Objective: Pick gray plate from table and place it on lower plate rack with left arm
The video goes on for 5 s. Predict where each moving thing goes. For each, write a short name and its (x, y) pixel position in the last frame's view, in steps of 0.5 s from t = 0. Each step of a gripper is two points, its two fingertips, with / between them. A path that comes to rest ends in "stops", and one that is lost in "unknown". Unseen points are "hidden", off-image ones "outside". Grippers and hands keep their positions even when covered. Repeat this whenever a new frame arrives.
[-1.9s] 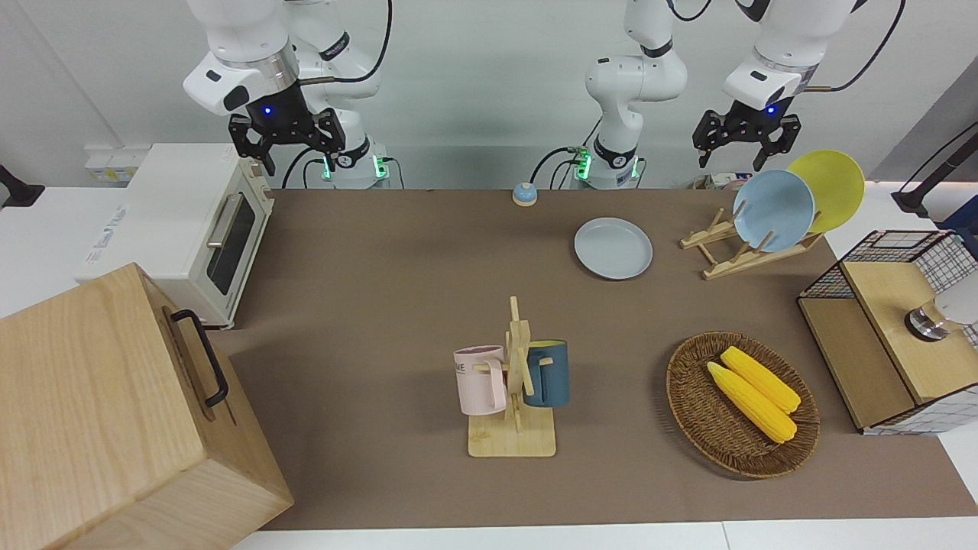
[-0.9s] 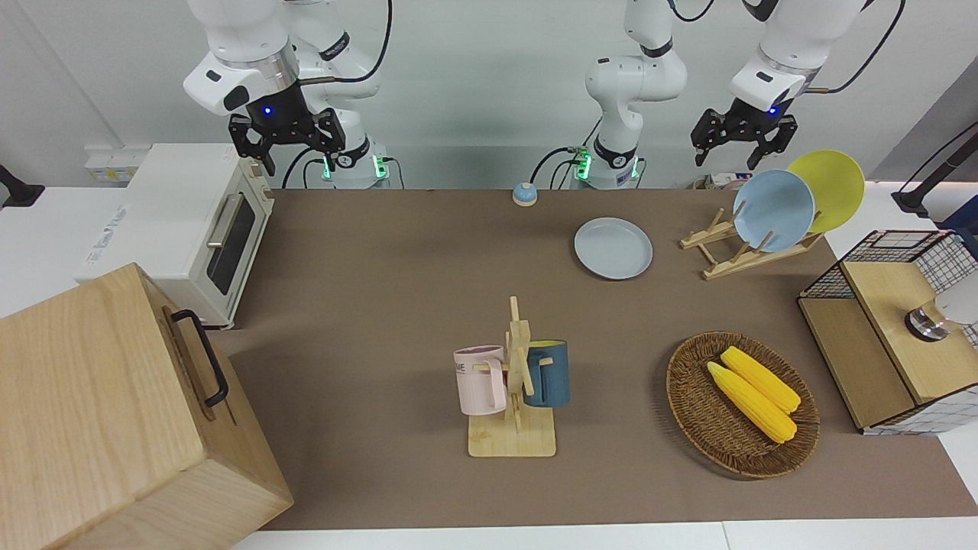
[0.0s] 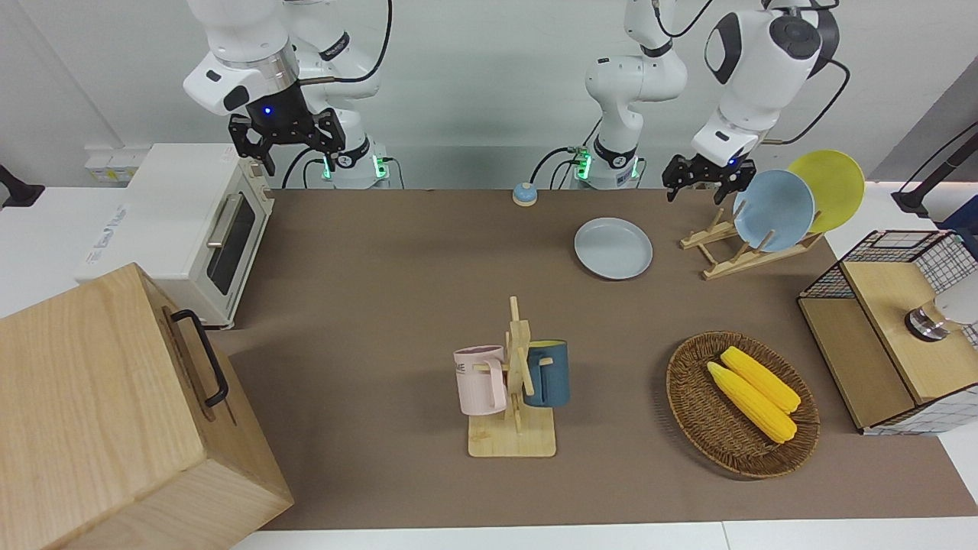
gray plate: (613, 247) (613, 247) (613, 247) (613, 247) (613, 247) (613, 247) (612, 250) (611, 250) (613, 246) (622, 236) (631, 222)
robot's left gripper: (671, 199)/(714, 201) (655, 221)/(695, 223) (640, 237)/(678, 239) (635, 246)/(672, 248) (631, 256)/(666, 258) (631, 258)/(663, 260) (644, 261)/(650, 262) (645, 256)/(648, 256) (651, 244)/(652, 244) (661, 233)/(662, 233) (673, 216)/(675, 216)

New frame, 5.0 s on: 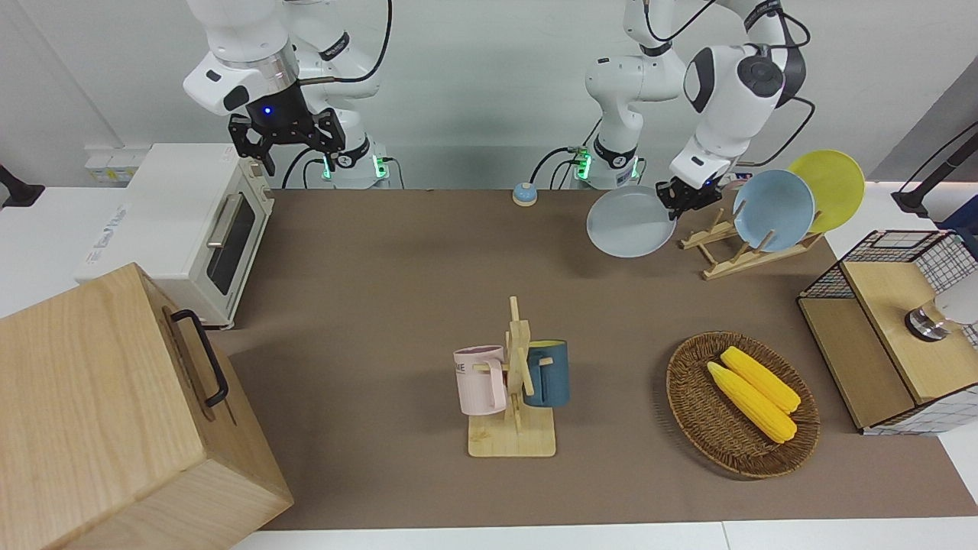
gray plate: (631, 222) (648, 203) (674, 195) (705, 191) (735, 188) (756, 190) (753, 205) (752, 205) (743, 211) (735, 221) (729, 229)
robot's left gripper: (673, 216)/(675, 216) (693, 193)/(695, 193) (705, 185)/(707, 185) (743, 176)/(745, 176) (779, 167)/(781, 167) (800, 161)/(802, 160) (789, 173)/(791, 172) (784, 168)/(785, 167) (767, 176)/(768, 175) (757, 187)/(758, 186) (749, 196)/(751, 195)

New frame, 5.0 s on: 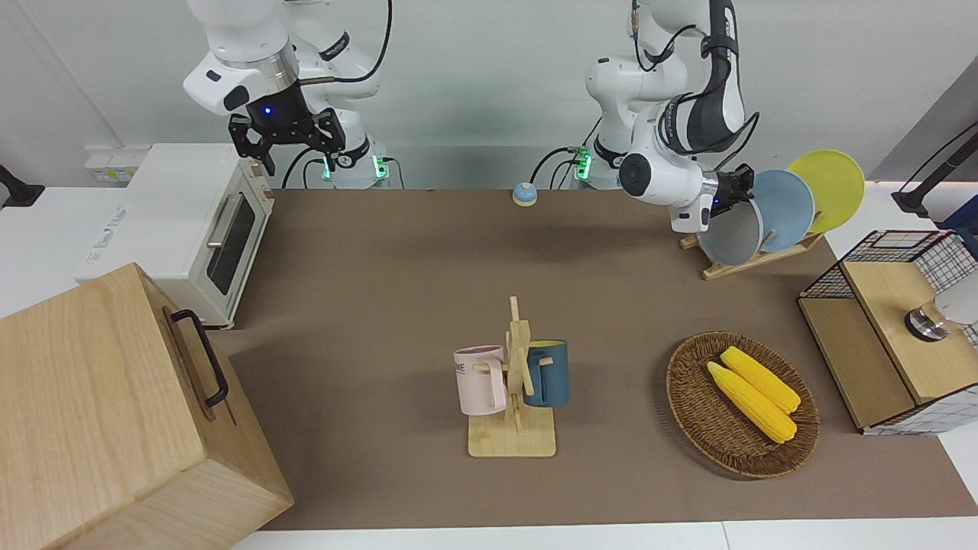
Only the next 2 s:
robot's left gripper: (749, 196)/(751, 195) (740, 206)/(760, 186) (718, 210)/(759, 182) (691, 203)/(735, 182) (686, 185)/(735, 179)

